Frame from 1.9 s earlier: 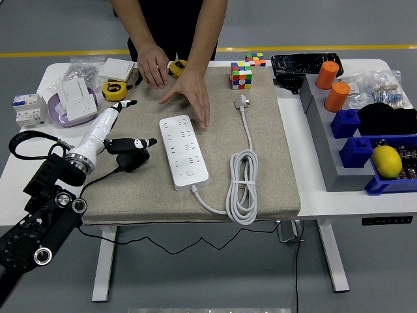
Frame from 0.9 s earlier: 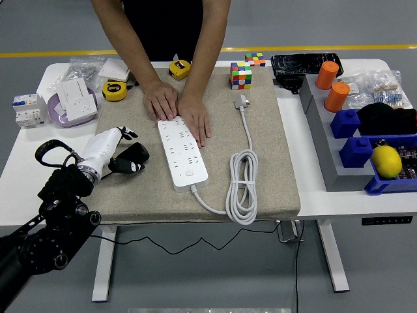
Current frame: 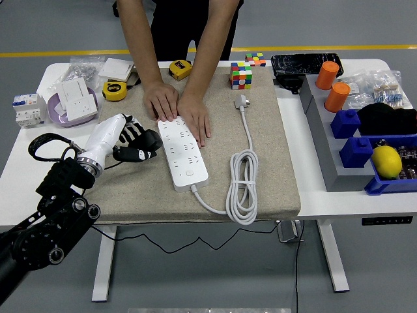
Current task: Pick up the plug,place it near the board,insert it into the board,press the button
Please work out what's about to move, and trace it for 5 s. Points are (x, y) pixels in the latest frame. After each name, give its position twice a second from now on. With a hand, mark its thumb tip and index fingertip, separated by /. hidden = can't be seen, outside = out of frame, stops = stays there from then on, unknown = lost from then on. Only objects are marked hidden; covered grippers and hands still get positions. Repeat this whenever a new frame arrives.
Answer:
black power adapter plug: (147, 142) (172, 143) (163, 147) (158, 151) (159, 153) (159, 153) (159, 153) (159, 153) (159, 153) (159, 152) (162, 149)
black and white robot hand: (155, 154)/(142, 130) (179, 155)/(171, 128) (168, 159)/(163, 132) (164, 162)/(160, 135) (165, 164)/(161, 137) (166, 165)/(164, 135) (165, 149)/(164, 116) (156, 100)/(146, 88) (145, 134)/(138, 136) (158, 146)/(155, 143) (172, 145)/(165, 141)

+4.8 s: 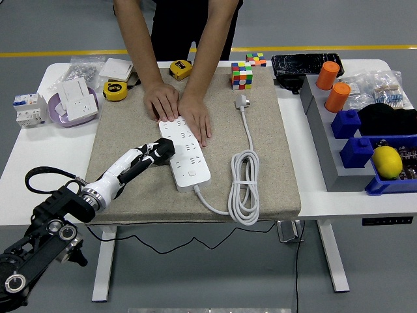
black power adapter plug: (160, 150) (166, 147) stops
white power strip: (185, 154) (188, 153) (190, 153) (194, 153) (190, 153) stops
black and white robot hand: (167, 145)/(161, 143) (179, 145)/(171, 138) (184, 149)/(175, 141) (205, 150)/(196, 145) (205, 141)/(193, 132) (199, 146)/(184, 137) (205, 148)/(190, 139) (213, 135)/(200, 125) (203, 136)/(199, 127) (185, 175)/(197, 163) (190, 183)/(201, 167)

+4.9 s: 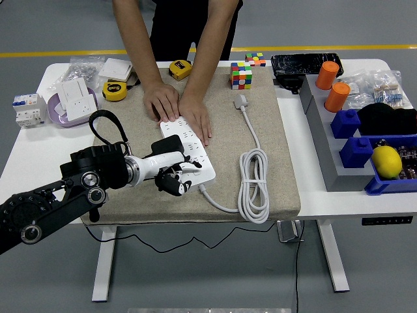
black and white robot hand: (190, 183)/(201, 166) (191, 185)/(201, 170) (190, 187)/(201, 172) (190, 187)/(200, 173) (189, 185)/(200, 173) (189, 184)/(199, 173) (189, 183)/(200, 173) (190, 182)/(200, 171) (188, 183)/(199, 172) (189, 182)/(200, 171) (195, 162)/(205, 148)

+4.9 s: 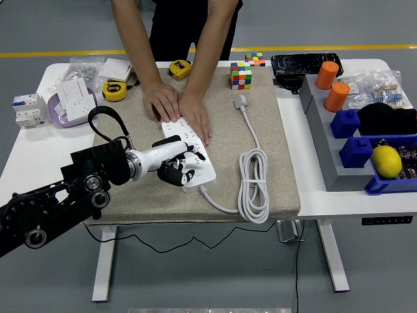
black and white robot hand: (194, 171)/(205, 159) (199, 123)/(205, 105) (196, 146)/(203, 126) (193, 167)/(202, 146) (190, 179)/(200, 165) (190, 180)/(201, 167) (189, 183)/(199, 171) (189, 184)/(199, 172) stops

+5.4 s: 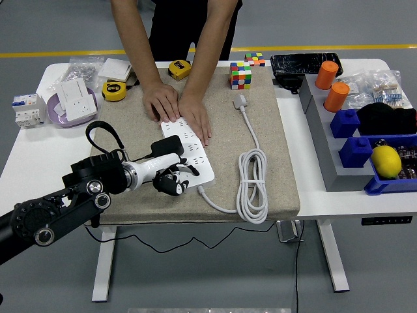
black power adapter plug: (167, 148) (167, 148) (167, 148) (168, 148) (170, 147) (175, 145) (179, 144) (178, 142) (168, 137) (143, 132) (133, 145)
black and white robot hand: (188, 182)/(198, 174) (192, 136)/(198, 125) (191, 116)/(188, 98) (180, 151)/(172, 123) (171, 162)/(166, 135) (178, 157)/(169, 133) (183, 153)/(171, 131) (185, 148)/(170, 130) (177, 139)/(157, 128) (151, 131)/(132, 126) (141, 146)/(124, 135)
human hand on the left: (177, 103)/(179, 117) (177, 103)/(179, 117) (177, 103)/(179, 117) (177, 103)/(179, 117) (177, 103)/(179, 117) (177, 103)/(179, 117) (177, 103)/(179, 118) (177, 103)/(179, 118) (177, 103)/(178, 118) (177, 103)/(178, 117) (168, 61)/(167, 72)
human hand on the right: (181, 115)/(203, 145) (182, 115)/(204, 145) (182, 115)/(204, 145) (182, 115)/(204, 145) (182, 115)/(204, 145) (182, 115)/(205, 144) (182, 115)/(205, 144) (182, 115)/(205, 144) (182, 114)/(205, 145) (181, 113)/(206, 145) (176, 43)/(186, 52)

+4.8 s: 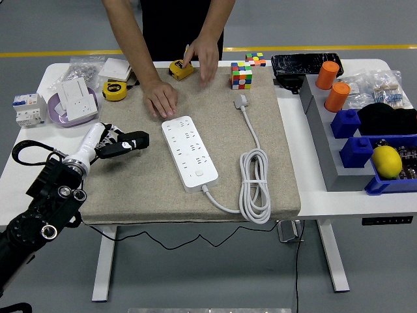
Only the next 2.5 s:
black power adapter plug: (134, 142) (131, 149) stops
black and white robot hand: (143, 142)/(123, 134) (139, 152)/(126, 138) (100, 77)/(77, 64) (10, 79)/(16, 73) (11, 110)/(0, 103) (9, 111)/(0, 103)
human hand on the left: (175, 99)/(175, 113) (159, 5)/(154, 11) outside outside outside outside
human hand on the right: (183, 66)/(203, 85) (166, 8)/(161, 4) (278, 1)/(283, 10) outside outside outside

